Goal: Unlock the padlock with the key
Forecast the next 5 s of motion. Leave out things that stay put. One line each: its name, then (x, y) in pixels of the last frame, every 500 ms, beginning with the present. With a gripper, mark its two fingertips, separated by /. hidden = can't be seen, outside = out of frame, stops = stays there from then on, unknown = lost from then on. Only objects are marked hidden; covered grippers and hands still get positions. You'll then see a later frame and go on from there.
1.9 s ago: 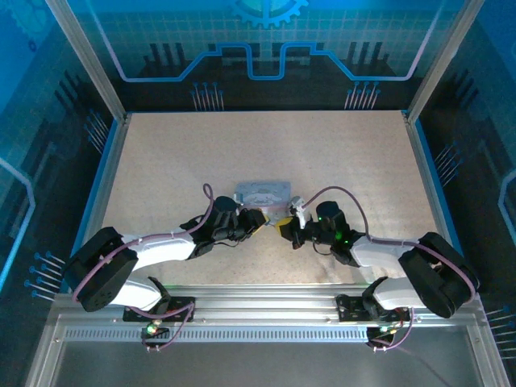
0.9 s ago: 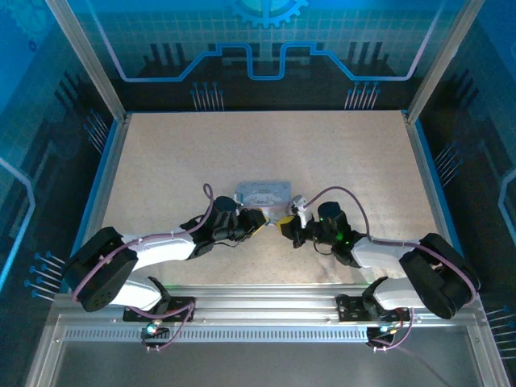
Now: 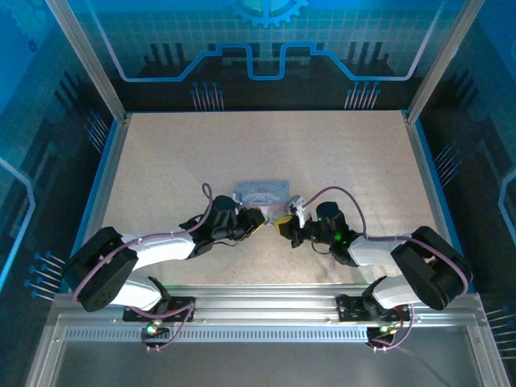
small blue padlock: (264, 220) (266, 221) (266, 221) (263, 220) (261, 220) (260, 219) (260, 219) (260, 219) (261, 224) (262, 229) (263, 232)
small silver key: (271, 223) (272, 224) (273, 224) (270, 223) (267, 222) (265, 222) (265, 222) (265, 222) (265, 229) (265, 235) (266, 239)
robot's left gripper: (262, 223)/(265, 219) (263, 223)/(266, 219) (263, 223)/(267, 220) (261, 223)/(265, 220) (259, 223)/(262, 219) (258, 222)/(261, 218) (258, 221)/(262, 218) (258, 221)/(262, 217) (259, 229)/(263, 225) (257, 232)/(265, 224) (251, 240)/(259, 231)
robot's right gripper: (276, 223)/(276, 223) (277, 224)/(277, 224) (277, 223)/(277, 223) (275, 223)/(275, 222) (272, 222)/(272, 222) (269, 223)/(269, 223) (268, 221)/(268, 221) (266, 220)/(266, 220) (268, 231)/(268, 231) (268, 241)/(268, 241) (268, 240)/(268, 240)

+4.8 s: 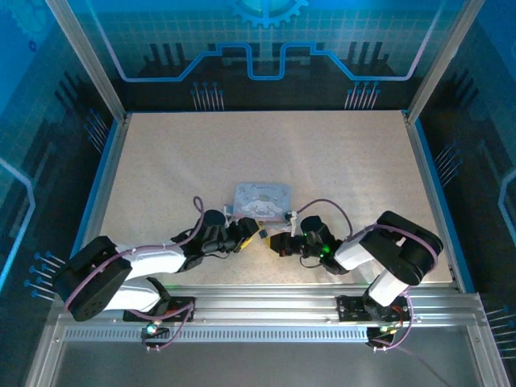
robot's left gripper: (251, 237)/(260, 228) (256, 242)/(262, 235) (258, 239)/(263, 232) (262, 235)/(265, 230) (266, 234)/(267, 232) (265, 234)/(266, 233) (264, 232)/(265, 231) (262, 232)/(262, 231) stops
robot's right gripper: (267, 240)/(268, 240) (267, 240)/(267, 240) (267, 240)/(267, 240) (267, 238)/(267, 238) (269, 237)/(271, 238) (277, 232)/(288, 230) (283, 232)/(299, 213) (275, 250)/(281, 226) (270, 243)/(272, 229) (268, 240)/(269, 231) (265, 236)/(266, 231)

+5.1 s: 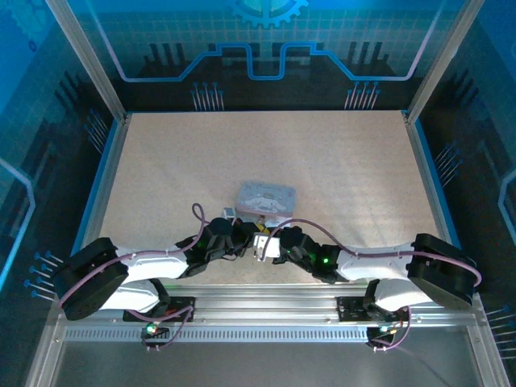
small silver key: (264, 234) (262, 233) (261, 232) (260, 232) (262, 234) (267, 237) (272, 240) (266, 242) (263, 241) stops
robot's left gripper: (260, 229)/(260, 229) (259, 228)/(260, 228) (259, 227)/(259, 227) (258, 227)/(258, 227) (257, 230)/(259, 225) (246, 237)/(253, 227) (231, 234)/(243, 222) (224, 218)/(240, 205) (233, 214)/(248, 205) (233, 217)/(246, 209) (232, 220)/(245, 212)
robot's right gripper: (265, 235)/(266, 231) (264, 231)/(265, 231) (264, 230)/(264, 230) (262, 230)/(262, 230) (263, 231)/(263, 231) (272, 237)/(272, 236) (276, 237)/(278, 237) (277, 234)/(286, 233) (275, 231)/(285, 229) (274, 220)/(285, 218) (272, 222)/(281, 219)

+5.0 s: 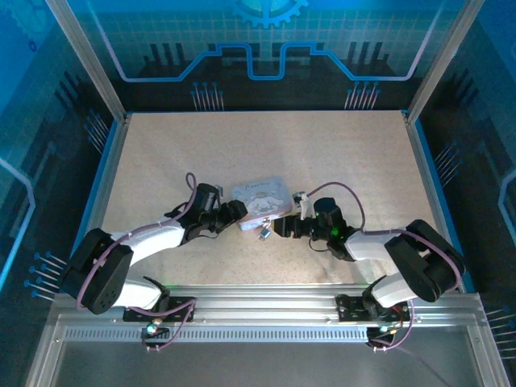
small blue padlock: (266, 231) (265, 231) (265, 231) (262, 228) (259, 226) stops
small silver key: (262, 238) (262, 238) (261, 237) (257, 233) (253, 230) stops
robot's right gripper: (272, 222)/(281, 219) (268, 229)/(275, 228) (266, 226)/(272, 225) (265, 224)/(269, 224) (263, 222)/(267, 221) (262, 222)/(267, 221) (263, 223)/(266, 222) (264, 223)/(266, 222) (261, 221)/(265, 220) stops

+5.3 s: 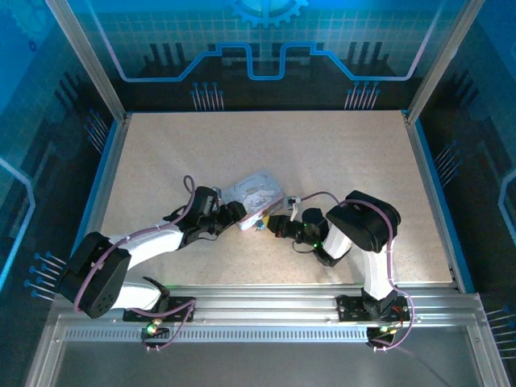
small blue padlock: (260, 223) (265, 219) (272, 219) (277, 219) (281, 229) (292, 244) (296, 252) stops
small silver key: (256, 229) (260, 226) (266, 225) (271, 225) (278, 237) (292, 252) (297, 260) stops
robot's left gripper: (231, 222)/(244, 213) (232, 222)/(245, 213) (230, 223)/(244, 214) (217, 226)/(235, 215) (202, 225)/(224, 215) (201, 226)/(223, 216) (201, 227)/(223, 217) (201, 228)/(223, 217) (201, 228)/(223, 217) (198, 229)/(221, 218) (178, 213)/(205, 204)
robot's right gripper: (265, 219)/(265, 219) (270, 216)/(270, 216) (275, 216)/(276, 216) (281, 214)/(281, 214) (283, 222)/(283, 222) (295, 241)/(295, 241) (297, 246)/(297, 246) (294, 246)/(294, 246) (292, 245)/(295, 245) (297, 226)/(303, 224) (326, 196)/(344, 194)

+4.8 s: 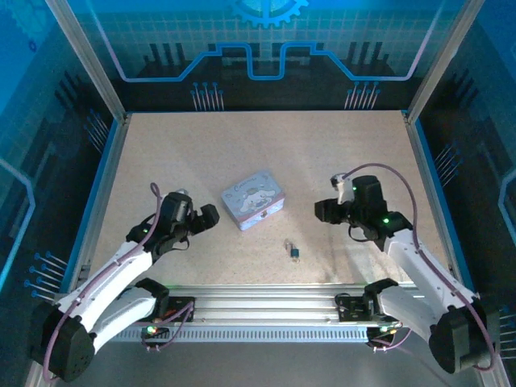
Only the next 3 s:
robot's left gripper: (188, 224)/(213, 213) (163, 201)/(191, 191) (161, 194)/(190, 191) (167, 190)/(196, 189) (174, 183)/(201, 185) (173, 185)/(200, 187) (168, 179)/(194, 178)
robot's right gripper: (316, 206)/(325, 204) (338, 190)/(365, 189) (341, 187)/(369, 185) (337, 183)/(364, 179) (332, 183)/(358, 178) stops

